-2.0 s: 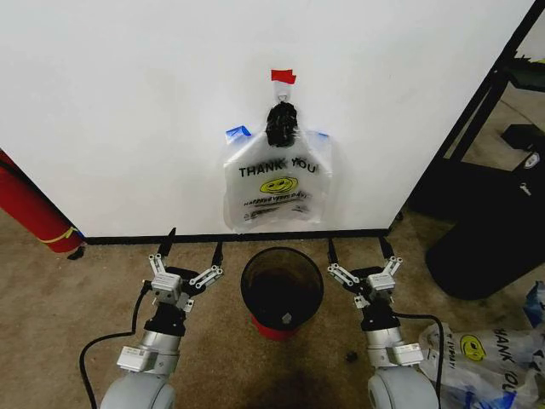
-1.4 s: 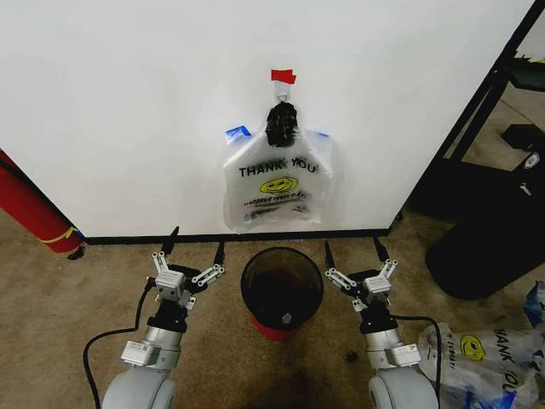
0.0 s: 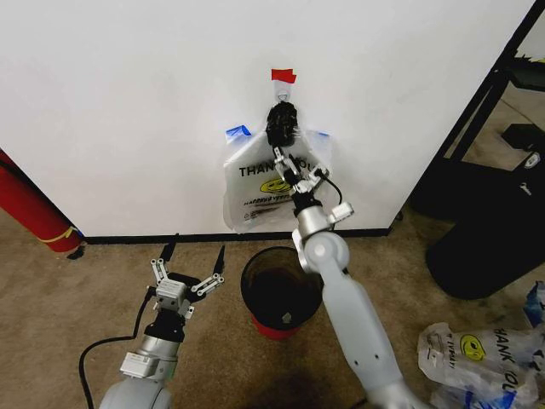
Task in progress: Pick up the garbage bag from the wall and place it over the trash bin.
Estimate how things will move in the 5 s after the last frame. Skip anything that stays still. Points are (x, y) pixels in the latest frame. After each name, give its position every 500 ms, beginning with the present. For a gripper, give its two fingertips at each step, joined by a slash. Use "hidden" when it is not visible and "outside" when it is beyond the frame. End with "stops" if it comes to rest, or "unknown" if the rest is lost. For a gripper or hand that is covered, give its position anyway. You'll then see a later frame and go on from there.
robot's left gripper: (179, 236)/(222, 247) (188, 239)/(229, 250) (190, 240)/(231, 251) (190, 240)/(231, 252) (192, 241)/(233, 253) (190, 241)/(231, 253) (191, 240)/(232, 252) (191, 241)/(233, 253) (190, 241)/(231, 252) (189, 241)/(231, 252) (197, 244)/(240, 257)
robot's right gripper: (288, 153)/(274, 140) (287, 145)/(277, 137) (285, 138)/(278, 133) (281, 136)/(281, 136) (279, 149)/(273, 146) (281, 142)/(267, 136) (279, 135)/(275, 133) (279, 135)/(279, 135) (274, 161)/(274, 161) (306, 208)/(305, 208) (313, 212)/(312, 212)

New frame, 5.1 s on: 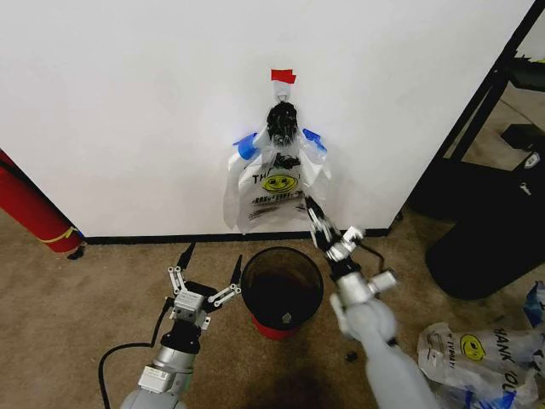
translucent plastic bag with blue handles: (280, 181) (280, 181) (280, 181) (280, 181) (282, 180) (293, 181) (305, 187) (304, 191) (302, 194) (293, 191) (288, 193)
robot's left gripper: (195, 243)/(238, 256) (188, 244)/(231, 256) (190, 244)/(233, 256) (188, 244)/(231, 256) (187, 244)/(230, 256) (188, 244)/(230, 255) (188, 242)/(231, 253) (184, 240)/(228, 251) (188, 241)/(231, 252) stops
robot's right gripper: (308, 197)/(305, 197) (286, 170)/(279, 156) (292, 165)/(284, 148) (288, 159)/(285, 153) (285, 165)/(285, 165) (311, 206)/(311, 206) (336, 244)/(335, 244) (334, 266)/(334, 266) (324, 233)/(323, 234) (354, 230)/(336, 242) (342, 223)/(312, 247)

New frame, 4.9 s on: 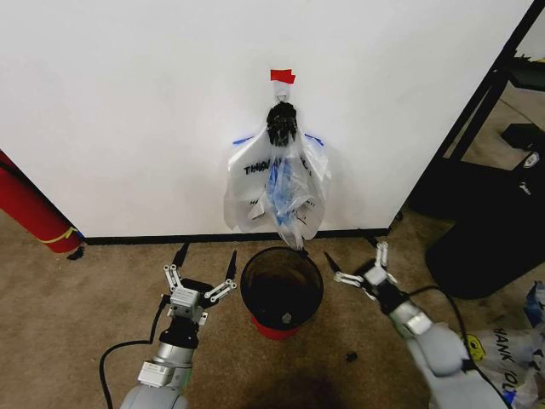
translucent plastic bag with blue handles: (288, 193) (288, 193) (295, 193) (300, 186) (310, 186) (304, 190) (305, 190) (301, 192) stops
robot's left gripper: (190, 241)/(233, 252) (186, 242)/(229, 253) (182, 239)/(225, 249) (187, 239)/(229, 249) (188, 239)/(231, 249) (184, 237)/(227, 247) (218, 195)/(254, 217) (268, 180)/(296, 198) (284, 196)/(302, 211) (281, 192)/(299, 206) (286, 196)/(289, 197)
robot's right gripper: (356, 231)/(328, 254) (291, 194)/(277, 223) (292, 194)/(286, 216) (311, 196)/(308, 202) (328, 192)/(328, 192) (324, 188)/(324, 188) (316, 184)/(316, 184) (315, 191)/(315, 191) stops

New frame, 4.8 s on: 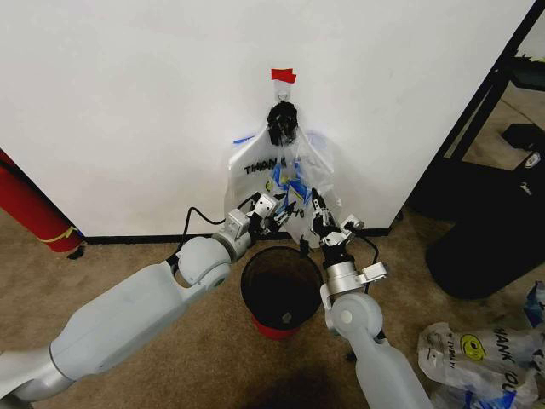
translucent plastic bag with blue handles: (302, 193) (295, 192) (291, 195) (285, 197) (284, 197) (285, 197) (285, 197) (285, 196) (285, 196) (285, 194) (279, 203)
robot's left gripper: (285, 196)/(294, 203) (279, 184)/(279, 184) (267, 188)/(267, 188) (271, 187)/(271, 187) (284, 186)/(284, 186) (285, 184)/(285, 184) (283, 185)/(284, 185) (282, 188)/(282, 188) (282, 189)/(282, 190) (279, 189)/(279, 189) (250, 195)/(251, 195)
robot's right gripper: (314, 191)/(314, 191) (324, 194)/(324, 194) (332, 211)/(332, 211) (346, 204)/(334, 207) (337, 196)/(310, 219) (298, 186)/(282, 213) (301, 201)/(295, 212) (296, 189)/(289, 201) (295, 194)/(286, 210) (296, 200)/(296, 201) (307, 205)/(307, 205)

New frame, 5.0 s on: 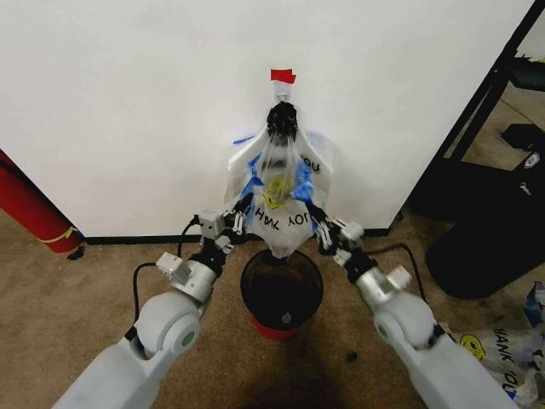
translucent plastic bag with blue handles: (279, 203) (276, 226) (273, 243) (279, 242) (287, 245) (294, 244) (300, 242) (303, 244) (307, 249) (308, 252) (308, 255)
robot's left gripper: (250, 195)/(251, 195) (214, 213)/(214, 213) (197, 223)/(197, 223) (207, 209)/(208, 209) (220, 228)/(220, 228) (220, 237)/(220, 237) (232, 245)/(232, 245) (231, 232)/(231, 232) (250, 225)/(250, 225) (270, 220)/(270, 219) (279, 242)/(280, 242)
robot's right gripper: (307, 205)/(307, 205) (343, 264)/(343, 264) (340, 281)/(340, 281) (357, 229)/(357, 229) (351, 233)/(351, 233) (329, 257)/(329, 257) (371, 222)/(371, 222) (375, 227)/(375, 227) (374, 231)/(374, 231) (390, 229)/(390, 229) (385, 235)/(384, 235)

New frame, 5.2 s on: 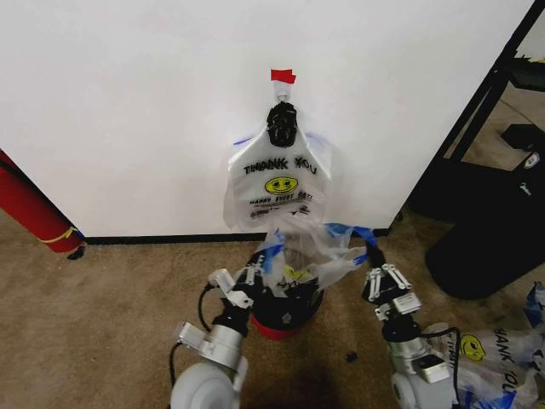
translucent plastic bag with blue handles: (307, 256) (299, 267) (290, 279) (283, 288) (278, 293) (273, 291) (275, 296) (278, 299) (280, 301) stops
robot's left gripper: (264, 246)/(264, 246) (242, 257)/(242, 257) (232, 278)/(232, 278) (223, 289)/(223, 289) (221, 294)/(221, 294) (219, 298)/(219, 298) (230, 299)/(230, 299) (222, 300)/(236, 314) (227, 292)/(248, 326) (237, 275)/(255, 313) (241, 269)/(263, 307)
robot's right gripper: (369, 243)/(368, 243) (336, 287)/(336, 287) (335, 315)/(335, 315) (347, 323)/(347, 324) (347, 320)/(347, 320) (331, 297)/(331, 297) (336, 290)/(332, 290) (374, 287)/(353, 302) (372, 285)/(349, 316) (389, 278)/(368, 309) (369, 317)/(361, 358)

